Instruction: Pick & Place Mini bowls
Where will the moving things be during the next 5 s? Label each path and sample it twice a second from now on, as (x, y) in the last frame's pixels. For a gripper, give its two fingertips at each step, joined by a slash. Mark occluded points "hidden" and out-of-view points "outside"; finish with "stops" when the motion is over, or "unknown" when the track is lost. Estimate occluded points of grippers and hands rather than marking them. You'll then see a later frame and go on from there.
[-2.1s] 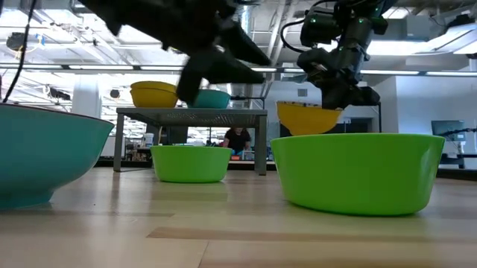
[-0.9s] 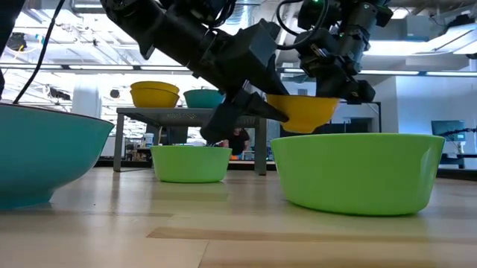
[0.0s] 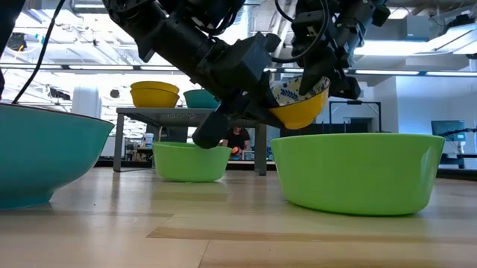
yellow bowl with patterned interior: (300, 104) (297, 88) (242, 45) (186, 3) (176, 29) (165, 54) (154, 80) (156, 84) stops
green plastic bowl: (192, 162) (206, 165) stops
robot's left gripper: (282, 120)/(281, 122) (279, 108)/(278, 110) (254, 21)/(253, 22) outside (168, 32)/(168, 33) (160, 61)/(160, 61) (161, 82)/(161, 82) (162, 86)/(162, 87) (161, 84)/(161, 86) (163, 75)/(164, 80) (167, 63)/(167, 71)
robot's right gripper: (302, 94)/(309, 105) (298, 58)/(305, 75) (307, 55)/(313, 72) (306, 54)/(312, 70) (309, 51)/(313, 68) (308, 52)/(313, 69) (309, 52)/(312, 69) (309, 52)/(312, 69) (305, 50)/(308, 67) stops

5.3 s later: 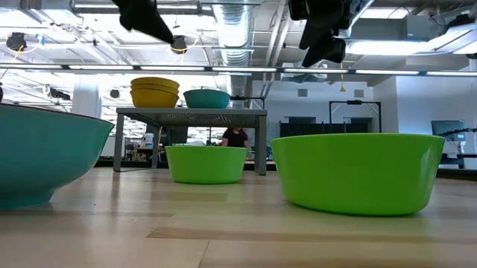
green plastic bowl: (357, 173) (357, 173) (357, 173) (357, 173) (357, 173) (358, 143) (302, 71) (265, 58) (254, 83) (258, 93) (257, 103)
robot's left gripper: (171, 38)/(172, 44) (172, 18)/(167, 12) (171, 41)/(162, 34) (171, 62)/(163, 57) (171, 60)/(164, 54) (172, 59)/(164, 54) (173, 58)/(166, 52) (175, 56)/(168, 50) (176, 55)/(169, 49) (177, 54)/(170, 48) (180, 52)/(173, 45)
robot's right gripper: (303, 48)/(305, 65) (313, 47)/(310, 64) (321, 95)/(316, 109) (345, 113)/(332, 127) (349, 159)/(338, 168) (341, 160)/(340, 160) (301, 86)/(301, 87) (273, 63)/(273, 63) (267, 93)/(267, 93) (270, 97)/(270, 97) (270, 104)/(270, 104)

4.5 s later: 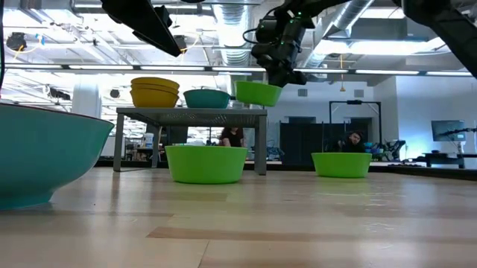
green plastic bowl: (258, 93) (257, 103) (252, 105) (252, 105) (252, 105) (251, 105) (249, 105) (245, 105) stops
robot's left gripper: (177, 54)/(170, 48) (180, 52)/(173, 45) (180, 52)/(173, 45) (180, 52)/(173, 45) (180, 52)/(173, 45) (180, 51)/(174, 44) (181, 50)/(175, 43) (181, 50)/(175, 42) (182, 49)/(176, 42) (182, 49)/(176, 42) (174, 45)/(167, 35)
robot's right gripper: (270, 97)/(270, 97) (270, 104)/(270, 104) (264, 103)/(267, 104) (268, 90)/(271, 93) (281, 88)/(281, 89) (282, 103)/(282, 103) (276, 103)/(276, 103) (272, 102)/(272, 102) (283, 102)/(283, 102) (280, 61)/(280, 61) (315, 61)/(315, 62)

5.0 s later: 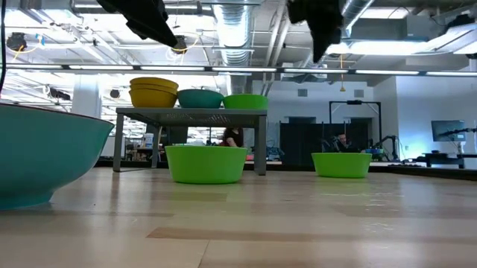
green plastic bowl: (341, 165) (341, 165) (341, 165) (341, 165) (339, 158) (321, 127) (304, 95) (279, 68) (256, 69) (251, 89) (249, 96)
robot's right gripper: (315, 61)/(315, 62) (344, 117)/(345, 118) (339, 148)/(340, 148) (341, 168)/(342, 167) (340, 165)/(340, 165) (332, 146)/(332, 146) (306, 93)/(306, 93) (281, 61)/(281, 61) (261, 65)/(261, 65) (259, 90)/(259, 90) (259, 90)/(257, 89)

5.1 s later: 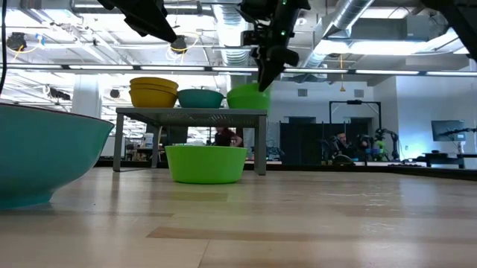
teal bowl with patterned interior: (19, 155) (19, 155) (19, 155) (19, 155) (19, 155) (19, 155) (19, 154) (18, 142) (53, 128) (114, 112) (151, 98)
robot's left gripper: (173, 40)/(164, 29) (173, 40)/(164, 29) (172, 40)/(165, 29) (162, 34)/(152, 21) (153, 37)/(142, 24) (80, 69)/(62, 50) (46, 138)/(26, 128) (48, 148)/(32, 139) (50, 138)/(50, 138) (128, 111)/(128, 111) (179, 97)/(179, 96)
robot's right gripper: (260, 91)/(259, 90) (259, 87)/(255, 85) (269, 68)/(263, 69) (287, 57)/(282, 64) (307, 72)/(299, 79) (298, 96)/(290, 102) (268, 83)/(262, 89) (268, 83)/(262, 89) (268, 83)/(262, 89) (281, 89)/(275, 95) (311, 87)/(303, 93)

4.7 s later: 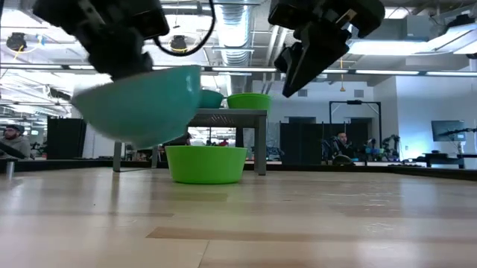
teal bowl with patterned interior: (138, 106) (160, 93) (181, 81) (203, 69) (203, 74) (203, 79) (202, 85) (202, 91) (201, 95) stops
robot's left gripper: (156, 98)/(156, 98) (195, 80)/(195, 80) (201, 52)/(201, 52) (192, 57)/(192, 57) (186, 61)/(186, 61) (188, 70)/(188, 70) (188, 69)/(189, 69) (190, 69)/(191, 69) (195, 66)/(197, 66) (201, 61)/(203, 61) (201, 61)/(203, 60)
robot's right gripper: (294, 90)/(286, 95) (327, 87)/(318, 92) (349, 60)/(338, 68) (349, 62)/(342, 69) (345, 69)/(338, 75) (344, 82)/(336, 88) (344, 82)/(337, 88) (343, 81)/(335, 86) (339, 80)/(332, 86) (314, 99)/(305, 105) (265, 106)/(256, 107)

